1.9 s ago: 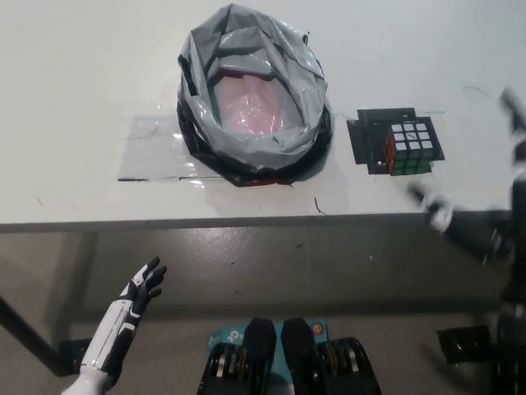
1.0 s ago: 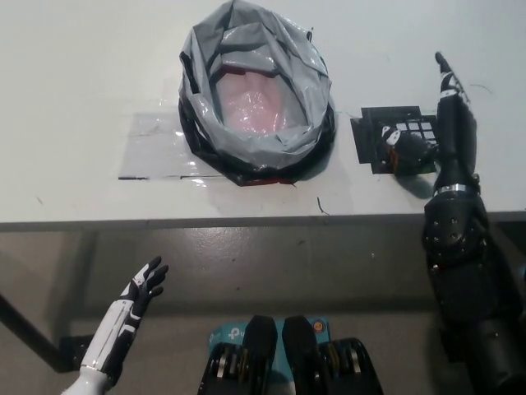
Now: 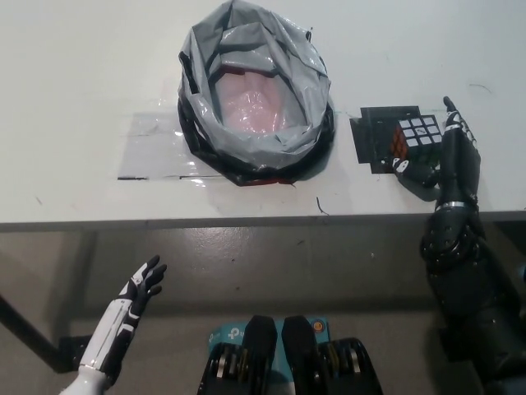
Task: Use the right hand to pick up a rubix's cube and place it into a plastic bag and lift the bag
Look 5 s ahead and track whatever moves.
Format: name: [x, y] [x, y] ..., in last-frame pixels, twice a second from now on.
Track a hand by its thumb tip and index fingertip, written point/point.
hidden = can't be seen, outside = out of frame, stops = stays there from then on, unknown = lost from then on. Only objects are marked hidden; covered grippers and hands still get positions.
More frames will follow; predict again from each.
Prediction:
Rubik's cube: [417, 142] [419, 141] [413, 131] [412, 120] [424, 39] [317, 74] [250, 114] [267, 113] stops
left robot hand: [159, 289]/[158, 257] [159, 287]/[157, 256] [158, 282]/[156, 250] [157, 281]/[155, 249] [157, 281]/[154, 249] [157, 282]/[154, 250] [158, 281]/[155, 249] [160, 277]/[156, 244] [163, 278]/[157, 243] stops
right robot hand: [395, 161]/[446, 99] [397, 142]/[445, 100] [416, 118]/[434, 108] [421, 104]/[432, 100] [445, 26]/[455, 19] [345, 28]/[350, 13] [258, 66]/[259, 44] [260, 56]/[293, 27] [264, 14]/[325, 0] [282, 34]/[330, 0] [299, 89]/[332, 29]

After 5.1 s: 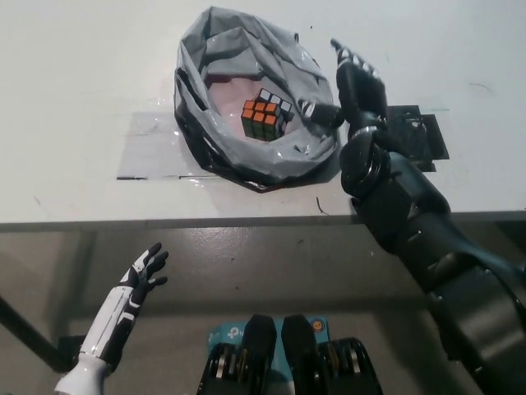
Rubik's cube: [266, 114] [266, 114] [271, 106] [264, 66] [239, 40] hidden [258, 118] [255, 119] stops
grey and black plastic bag: [255, 101] [257, 100] [259, 87] [254, 39] [250, 4] [258, 2] [253, 69] [253, 100] stops
left robot hand: [166, 280]/[159, 244] [168, 281]/[161, 244] [170, 281]/[161, 243] [170, 277]/[162, 239] [171, 274]/[163, 236] [171, 267]/[163, 230] [172, 266]/[163, 228] [171, 265]/[164, 227] [171, 265]/[164, 228] [173, 266]/[165, 228] [173, 257]/[166, 220]
right robot hand: [301, 103]/[333, 42] [295, 124]/[331, 84] [315, 76]/[336, 63] [311, 6]/[337, 0] outside outside [303, 37]/[333, 32] [308, 62]/[336, 57] [305, 27]/[342, 3] outside outside

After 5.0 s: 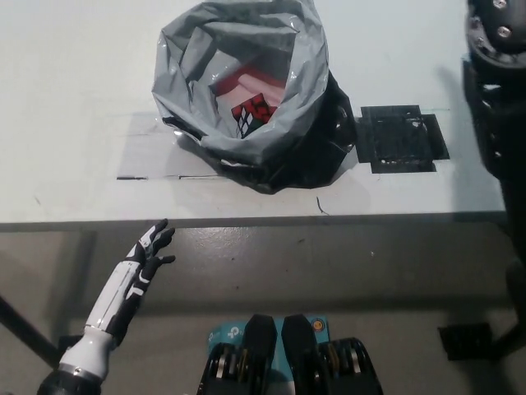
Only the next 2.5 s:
left robot hand: [173, 258]/[166, 221] [174, 237]/[170, 202] [173, 222]/[172, 189] [170, 260]/[169, 227] [170, 292]/[169, 260] [173, 293]/[172, 261]
right robot hand: outside outside [434, 119]/[524, 33] [397, 283]/[450, 197] [382, 335]/[426, 252] [376, 342]/[417, 258]

